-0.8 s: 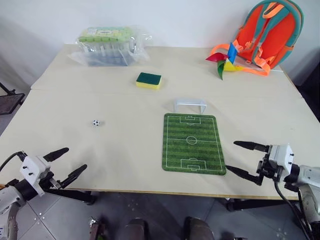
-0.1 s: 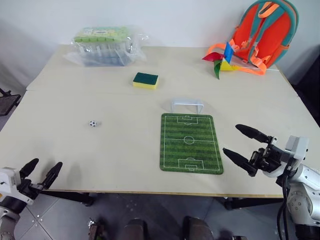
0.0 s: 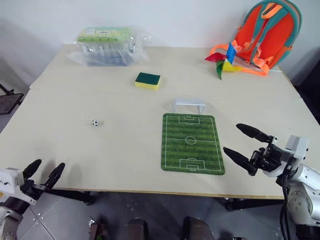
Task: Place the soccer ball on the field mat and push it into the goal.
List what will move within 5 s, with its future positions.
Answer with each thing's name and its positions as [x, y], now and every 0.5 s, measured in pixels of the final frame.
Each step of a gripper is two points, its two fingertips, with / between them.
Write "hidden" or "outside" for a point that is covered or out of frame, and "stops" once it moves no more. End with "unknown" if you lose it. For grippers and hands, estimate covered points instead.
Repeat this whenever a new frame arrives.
small black and white soccer ball: [94, 124] [94, 124] [94, 124] [119, 123] [149, 137] [178, 154] [192, 162] [191, 163] stops
left gripper: [41, 160]/[64, 164] [76, 124]/[96, 127] [94, 120]/[103, 121] [121, 119]/[127, 124] [152, 133]/[156, 140] [183, 150]/[185, 159] [194, 156]/[196, 166] [185, 149]/[188, 165] [175, 143]/[179, 164] [179, 164]/[180, 175] [194, 171]/[195, 175]
right gripper: [237, 125]/[223, 148] [236, 126]/[223, 149] [238, 132]/[224, 155] [248, 138]/[236, 161] [254, 149]/[245, 175] [258, 161]/[253, 191] [257, 165]/[253, 196] [254, 160]/[248, 191] [251, 155]/[244, 185] [256, 156]/[251, 186] [260, 161]/[256, 191]

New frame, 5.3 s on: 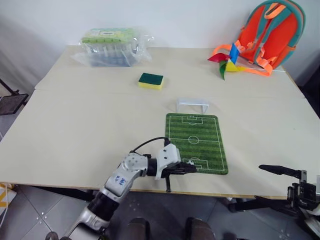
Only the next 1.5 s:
small black and white soccer ball: [190, 164] [190, 141] [189, 123] [189, 110]
left gripper: [196, 167]/[197, 170] [164, 151]/[166, 155] [125, 143]/[127, 147] [99, 143]/[102, 145]
right gripper: [258, 166]/[254, 196] [261, 154]/[251, 179] [265, 140]/[249, 161] [266, 131]/[247, 149]

